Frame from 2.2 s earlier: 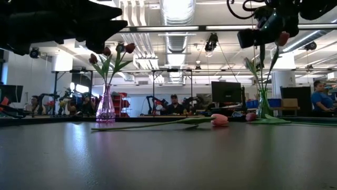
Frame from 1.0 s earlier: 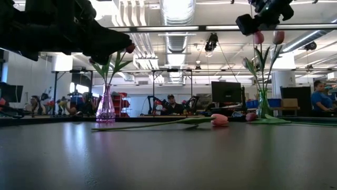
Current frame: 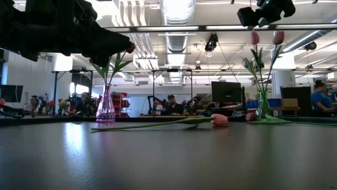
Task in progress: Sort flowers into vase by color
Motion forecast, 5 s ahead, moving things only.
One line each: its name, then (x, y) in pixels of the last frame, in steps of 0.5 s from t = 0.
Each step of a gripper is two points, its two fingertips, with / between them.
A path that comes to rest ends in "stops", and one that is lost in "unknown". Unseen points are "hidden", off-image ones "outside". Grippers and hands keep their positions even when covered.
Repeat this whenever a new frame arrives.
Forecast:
pink tulip: (176, 122) (176, 122) (176, 122) (176, 122) (177, 122) (178, 121) (178, 121) (176, 113) (174, 94) (168, 73) (148, 42)
left gripper: (130, 39)/(132, 44) (136, 44)/(137, 48) (140, 46)/(140, 49) (155, 79)/(154, 82) (170, 114)/(169, 114) (171, 127)/(173, 125) (164, 125)/(166, 123) (162, 119)/(163, 117) (159, 101)/(160, 99) (155, 80)/(156, 78) (143, 47)/(144, 49)
right gripper: (251, 28)/(261, 26) (241, 15)/(246, 15) (230, 7)/(231, 9) (228, 23)/(229, 25) (233, 38)/(234, 41) (239, 42)/(240, 45) (239, 42)/(240, 45) (239, 43)/(241, 46) (240, 47)/(242, 50) (236, 48)/(238, 52) (215, 40)/(217, 43)

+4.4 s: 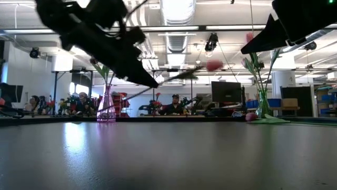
pink tulip: (172, 79) (152, 48) (139, 23) (155, 18) (171, 13) hidden hidden hidden (259, 10) (261, 18) (262, 30)
left gripper: (157, 87)/(158, 84) (146, 54)/(146, 55) (140, 26)/(140, 29) (158, 17)/(157, 20) (175, 8)/(175, 11) (175, 18)/(174, 22) (163, 32)/(164, 39) (141, 40)/(144, 48) (137, 43)/(140, 50) stops
right gripper: (241, 50)/(243, 53) (220, 41)/(221, 45) (201, 31)/(203, 35) (192, 17)/(194, 19) (183, 3)/(186, 3) outside outside outside outside (259, 9)/(262, 9) (260, 26)/(263, 26)

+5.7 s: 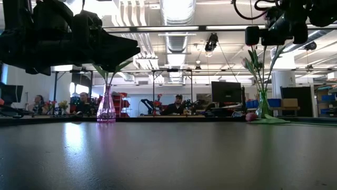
pink tulip: (264, 52) (265, 54) (265, 54) (265, 53) (266, 52) (265, 56) (265, 59) (267, 61) (269, 64) stops
right gripper: (263, 44)/(266, 44) (264, 45)/(267, 45) (264, 44)/(268, 44) (262, 40)/(273, 38) (261, 30)/(274, 27) (258, 34)/(271, 30) (255, 37)/(267, 33) (254, 29)/(264, 26) (252, 20)/(260, 18) (252, 24)/(261, 22) (248, 30)/(256, 29)

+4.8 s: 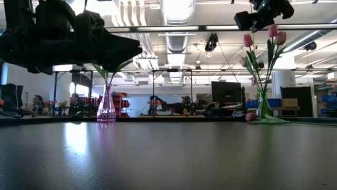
dark red tulip: (280, 121) (280, 121) (280, 121) (280, 121) (280, 121) (253, 96) (213, 61) (155, 16) (125, 13) (123, 22) (120, 31)
left gripper: (140, 43)/(142, 51) (140, 46)/(142, 53) (140, 46)/(142, 54) (140, 46)/(142, 54) (140, 46)/(142, 54) (127, 44)/(130, 51) (114, 42)/(117, 48) (109, 44)/(110, 46) (99, 48)/(99, 50) (95, 53)/(95, 55) (91, 59)/(91, 61)
right gripper: (253, 32)/(263, 28) (241, 28)/(245, 30) (257, 74)/(262, 76) (273, 111)/(280, 111) (279, 123)/(282, 122) (251, 97)/(253, 98) (211, 59)/(213, 62) (153, 15)/(155, 18) (122, 6)/(125, 8) (120, 19)/(123, 21) (118, 33)/(120, 34)

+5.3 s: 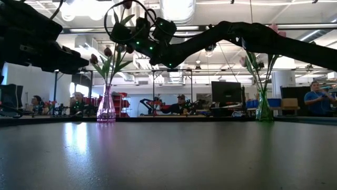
dark red tulip: (119, 36) (116, 48) (113, 59) (110, 68) stops
left gripper: (88, 62)/(88, 64) (88, 62)/(88, 64) (88, 62)/(88, 64) (88, 62)/(88, 64) (88, 61)/(88, 63) (89, 59)/(89, 61) (89, 56)/(89, 59) (89, 55)/(90, 57) (90, 53)/(90, 55) (92, 50)/(92, 53) (91, 49)/(91, 51)
right gripper: (116, 41)/(119, 42) (114, 48)/(117, 49) (111, 55)/(114, 56) (109, 59)/(113, 61) (107, 55)/(114, 59) (110, 61)/(118, 68) (109, 64)/(116, 71) (129, 67)/(134, 72) (150, 70)/(152, 73) (203, 57)/(205, 60) (238, 52)/(239, 54)

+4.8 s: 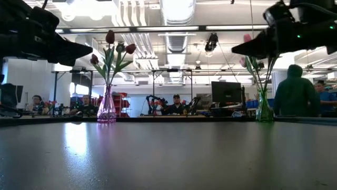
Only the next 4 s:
left gripper: (92, 49)/(93, 51) (89, 49)/(90, 51) (90, 50)/(90, 52) (91, 52)/(91, 54) (93, 58)/(93, 60) (94, 62)/(94, 64) (94, 64)/(94, 66) stops
right gripper: (231, 49)/(232, 52) (249, 56)/(250, 59) (254, 53)/(255, 55) (258, 52)/(259, 54) (257, 54)/(258, 57) stops

